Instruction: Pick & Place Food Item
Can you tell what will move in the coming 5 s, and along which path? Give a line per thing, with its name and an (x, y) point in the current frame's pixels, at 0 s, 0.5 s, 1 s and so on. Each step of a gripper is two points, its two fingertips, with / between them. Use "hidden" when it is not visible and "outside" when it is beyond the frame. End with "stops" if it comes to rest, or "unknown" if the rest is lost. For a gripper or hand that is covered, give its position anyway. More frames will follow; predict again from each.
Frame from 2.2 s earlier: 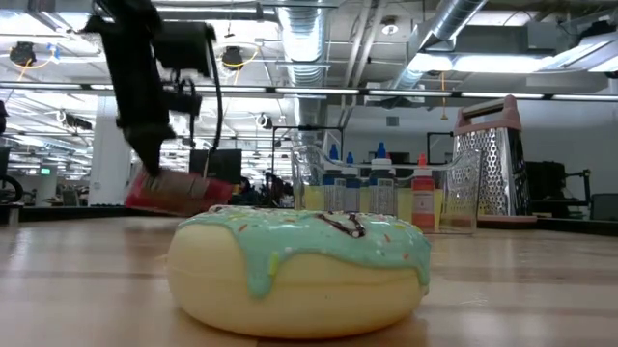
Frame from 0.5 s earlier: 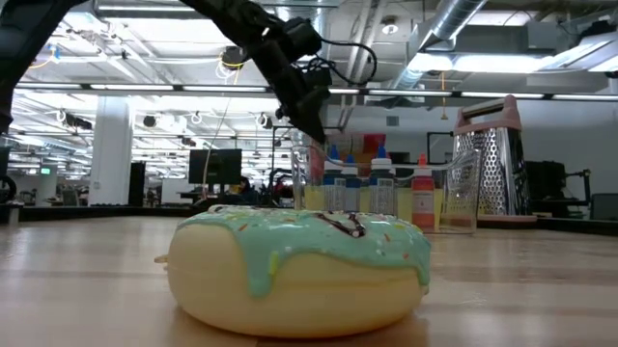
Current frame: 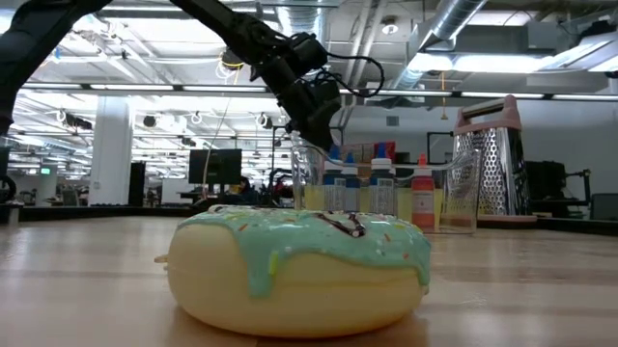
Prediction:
pale pink frosted donut: hidden hidden hidden hidden hidden hidden hidden hidden (221, 169) (157, 132) (46, 90)
robot's left gripper: (335, 151)/(336, 151) (335, 135)/(341, 135) (251, 91)/(253, 86) (208, 145)/(201, 145) (214, 166)/(225, 161) (217, 192)/(233, 190) (213, 210)/(230, 211) (217, 217)/(232, 217) (224, 204)/(232, 202) (152, 137)/(159, 132) (31, 99)/(38, 94)

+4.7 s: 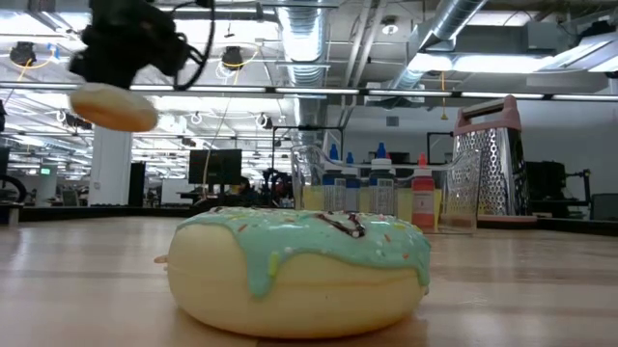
pale pink frosted donut: (114, 108) (0, 78) hidden hidden hidden hidden hidden hidden hidden hidden hidden
robot's left gripper: (111, 120)/(117, 115) outside outside outside outside outside outside outside (214, 96)/(226, 22) (248, 192)/(257, 166) (265, 212)/(276, 175)

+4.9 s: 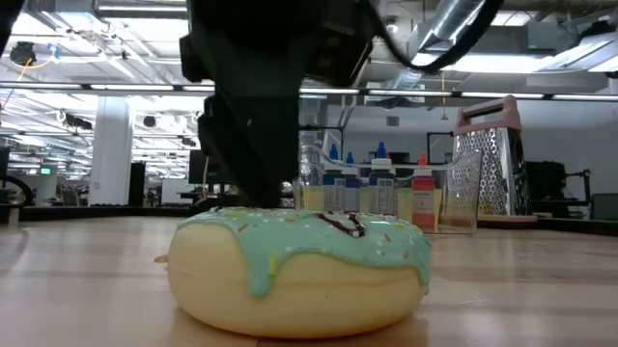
green frosted donut: (298, 271) (298, 271) (295, 256) (291, 240) (155, 134) hidden hidden hidden hidden hidden hidden
robot's left gripper: (262, 216)/(273, 183) (279, 232)/(292, 203) (271, 268)/(272, 249) (294, 265)/(299, 256) (211, 150)/(208, 142) outside outside outside outside outside outside

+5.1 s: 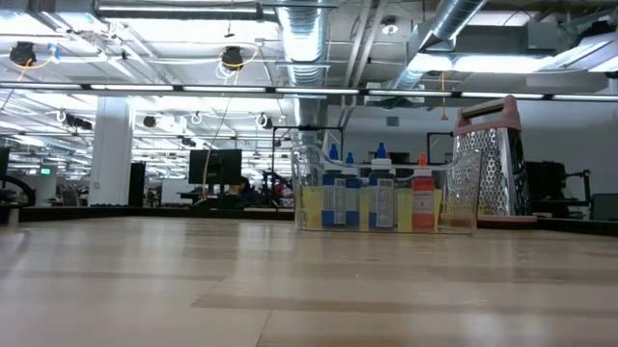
blue frosted donut: hidden hidden hidden hidden hidden hidden hidden (459, 140) (427, 48) (401, 86) (361, 79)
robot's left gripper: outside outside outside outside outside outside outside outside outside (296, 35)/outside (286, 56)/(300, 8)
robot's right gripper: outside outside outside outside outside outside outside (448, 129)/(453, 156) (425, 0)/(423, 50) (398, 66)/(401, 90) (348, 88)/(358, 90)

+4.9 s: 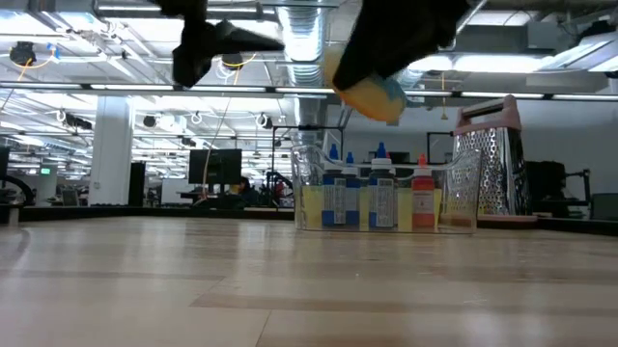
blue frosted donut: (365, 84) (344, 59) (324, 51) (305, 64) (286, 78) (274, 86) hidden hidden hidden hidden hidden
robot's left gripper: (286, 42)/outside (301, 52)/(315, 0) (300, 57)/(314, 7) (303, 44)/(309, 23) (296, 63)/(301, 51) (211, 62)/(214, 50) outside outside outside outside outside
robot's right gripper: (355, 97)/(364, 100) (332, 67)/(343, 71) (311, 56)/(324, 63) (308, 50)/(321, 58) (307, 4)/(331, 31) outside/(451, 15) outside outside outside outside outside

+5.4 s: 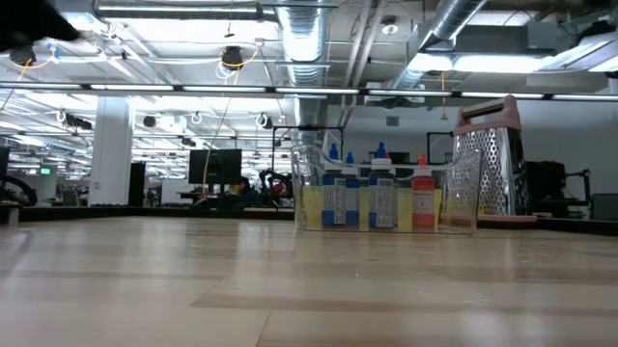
robot's left gripper: (77, 35)/outside (222, 84)/(213, 62) (171, 85)/(154, 67) (150, 73)/(129, 58) (161, 95)/(145, 84) (162, 111)/(145, 102) stops
robot's right gripper: outside/(613, 3) outside/(594, 33) outside/(608, 37) (560, 63)/(581, 90) (388, 171)/(407, 177) (305, 60)/(309, 85) (442, 72)/(419, 91) (503, 106)/(469, 119) (514, 123)/(485, 130) (489, 109)/(472, 119) (479, 113)/(468, 123)

